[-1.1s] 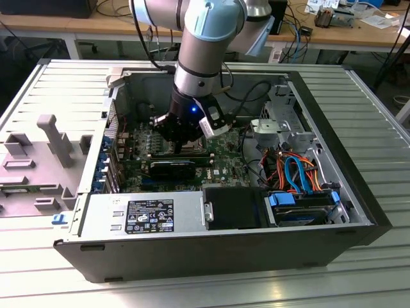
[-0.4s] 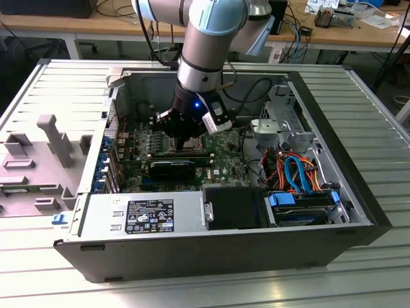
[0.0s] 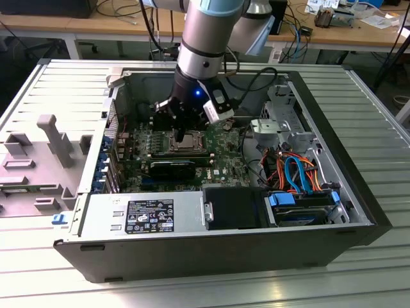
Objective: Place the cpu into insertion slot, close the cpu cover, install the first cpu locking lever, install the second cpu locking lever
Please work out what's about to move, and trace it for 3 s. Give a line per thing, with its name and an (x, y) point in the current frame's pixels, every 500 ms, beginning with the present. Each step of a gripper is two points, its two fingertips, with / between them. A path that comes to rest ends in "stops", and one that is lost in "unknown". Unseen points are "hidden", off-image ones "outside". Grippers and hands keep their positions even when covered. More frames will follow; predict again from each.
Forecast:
gripper: (179, 139)/(179, 139) (179, 134)/(179, 134) (179, 129)/(179, 129) (182, 129)/(181, 129) (189, 130)/(189, 130) (193, 130)/(193, 130) (193, 130)/(193, 130)

